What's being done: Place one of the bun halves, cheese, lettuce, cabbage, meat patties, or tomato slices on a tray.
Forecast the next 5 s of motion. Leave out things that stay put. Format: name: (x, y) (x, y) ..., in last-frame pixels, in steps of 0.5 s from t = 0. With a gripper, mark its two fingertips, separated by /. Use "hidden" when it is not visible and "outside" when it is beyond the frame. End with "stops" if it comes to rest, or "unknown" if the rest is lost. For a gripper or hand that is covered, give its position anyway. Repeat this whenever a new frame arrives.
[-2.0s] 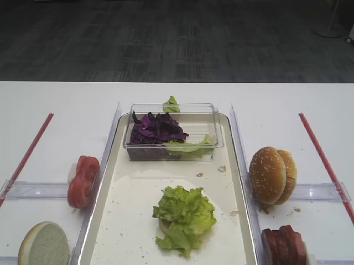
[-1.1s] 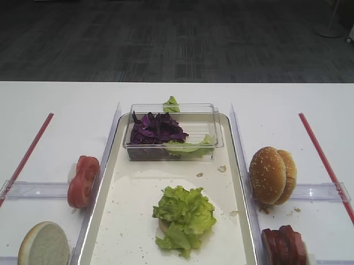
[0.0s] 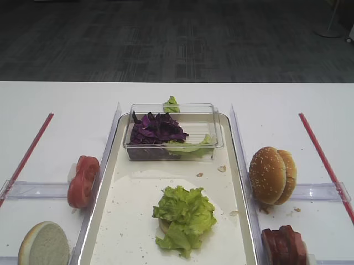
robot's left gripper: outside outside outside outside outside outside outside outside outside outside/(1, 157) outside/(21, 160)

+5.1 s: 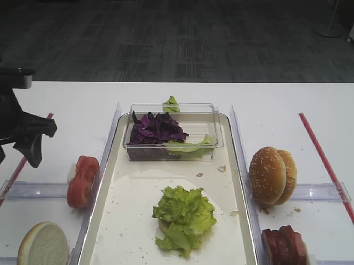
robot's left gripper: (5, 161)/(32, 162) (45, 171)/(73, 172) (71, 175)/(99, 175) (77, 172)/(104, 172) (80, 172)/(107, 171) (83, 179)/(109, 178) (86, 179)/(108, 179) (84, 179)/(95, 179) (83, 178)/(88, 179) (83, 178)/(87, 178) (78, 173)/(82, 173)

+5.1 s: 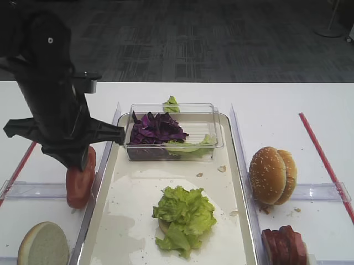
red tomato slice: (81, 174) (73, 165) (70, 166) (74, 171) (63, 177) (88, 171) (131, 160) (156, 154) (176, 151) (186, 165) (191, 185)
robot's left gripper: (78, 167)/(82, 167) (68, 159)/(73, 160) (67, 158)/(72, 158) (70, 162)/(75, 162) (55, 174)/(61, 174) (80, 165)/(86, 164) (128, 157)/(133, 156) (166, 143)/(171, 142) (176, 139)/(180, 138) (184, 166)/(188, 165) (191, 181)/(195, 180)

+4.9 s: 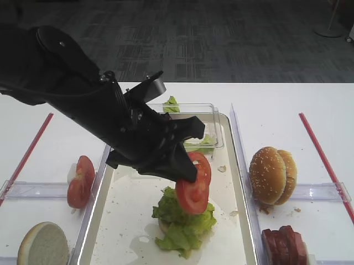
red tomato slice: (193, 183) (184, 196) (184, 204) (188, 213) (191, 223) (190, 226) stops
robot's left gripper: (192, 179)/(196, 178) (180, 190)/(184, 188) (182, 200)/(186, 198) (185, 206)/(188, 204) (181, 208)/(193, 202) (176, 208)/(196, 198) (172, 200)/(194, 187) (176, 183)/(199, 169) (184, 163)/(206, 146) (189, 152)/(212, 134) (192, 117)/(218, 97)

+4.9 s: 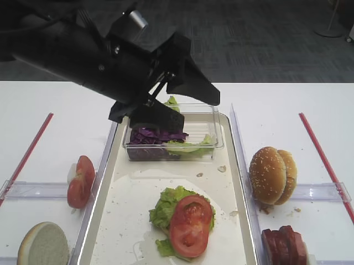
robot's left gripper: (192, 122)/(217, 103) (185, 121)/(211, 103) (146, 147)/(175, 139) (96, 165)/(125, 168) (64, 162)/(92, 172) (54, 158)/(83, 169) (38, 144)/(68, 151) outside/(10, 138) outside/(0, 138) outside outside

